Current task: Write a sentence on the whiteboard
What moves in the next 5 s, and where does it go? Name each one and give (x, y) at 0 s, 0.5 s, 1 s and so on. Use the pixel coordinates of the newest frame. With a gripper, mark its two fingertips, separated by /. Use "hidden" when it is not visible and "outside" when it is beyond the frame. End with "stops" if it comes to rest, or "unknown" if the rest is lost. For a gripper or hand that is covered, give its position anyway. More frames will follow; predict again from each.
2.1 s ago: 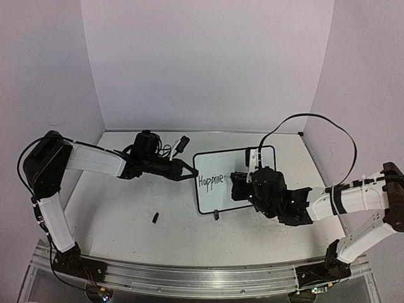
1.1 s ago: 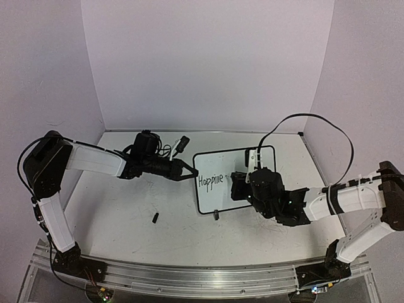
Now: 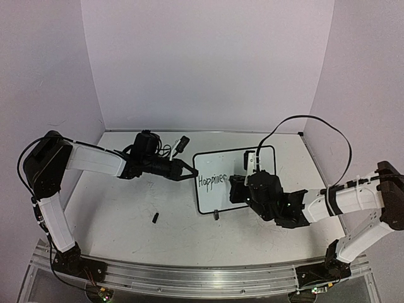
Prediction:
whiteboard marker: (236, 181) (238, 183) (234, 185) (242, 177) (241, 179) (240, 177) (239, 178) (241, 180) (242, 182) (243, 181) (249, 177)
right gripper: (230, 181)/(230, 177) (232, 183)/(232, 179) (228, 185)/(229, 181) (237, 177)/(237, 173) (235, 179)/(236, 175) (234, 177)/(234, 173) (233, 177)/(234, 173) (235, 180)/(235, 176) (235, 181)/(236, 178) (237, 181)/(238, 177) (244, 177)/(244, 173)

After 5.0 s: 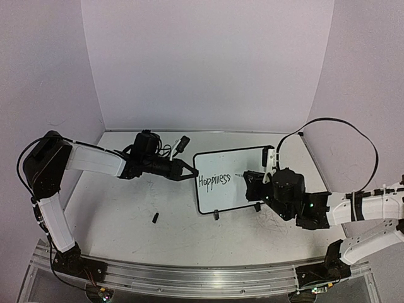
whiteboard marker: (249, 177) (249, 178) (241, 182) (244, 180) (244, 176) (245, 175) (244, 174) (246, 175) (245, 177) stops
right gripper: (244, 177)/(244, 173) (242, 179)/(243, 175) (235, 182)/(235, 179) (238, 180)/(239, 177) (238, 177)/(239, 173) (238, 175)/(239, 171) (238, 174)/(239, 170) (240, 175)/(240, 171) (239, 177)/(240, 173) stops

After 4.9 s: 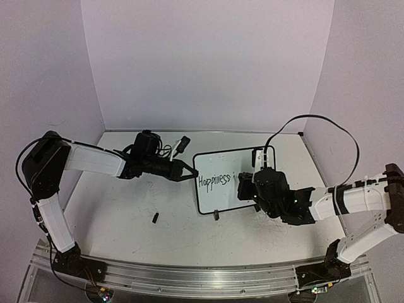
whiteboard marker: (245, 178) (244, 182) (248, 176) (247, 177) (247, 179) (247, 180) (247, 178) (248, 177) (249, 180) (250, 179) (253, 174)
right gripper: (239, 178)/(239, 174) (238, 182)/(239, 179) (242, 176)/(242, 172) (241, 176)/(242, 173) (241, 178)/(242, 175) (241, 180)/(242, 176) (241, 178)/(242, 174) (241, 177)/(242, 173) (243, 180)/(243, 176) (244, 178)/(245, 175) (246, 173)/(247, 169)

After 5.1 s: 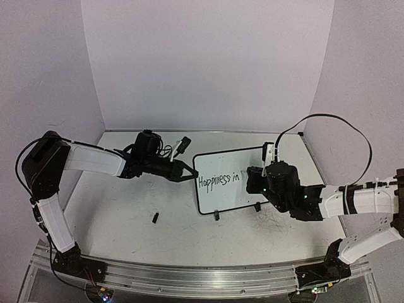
whiteboard marker: (253, 173) (253, 175) (253, 179) (253, 180) (252, 178) (254, 176) (256, 171) (255, 172) (255, 175) (255, 181) (255, 180)
right gripper: (247, 172)/(247, 169) (247, 174)/(247, 171) (247, 179)/(247, 175) (247, 180)/(248, 176) (246, 178)/(246, 174) (247, 175)/(248, 171) (250, 170)/(251, 166) (249, 172)/(250, 168) (249, 174)/(250, 170) (249, 181)/(249, 177) (249, 179)/(249, 176)

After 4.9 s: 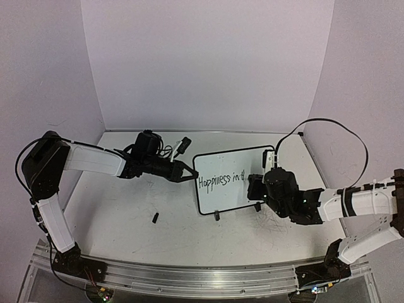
right gripper: (249, 180)/(249, 176) (249, 177)/(250, 173) (250, 177)/(251, 173) (251, 179)/(252, 176) (253, 176)/(254, 172) stops

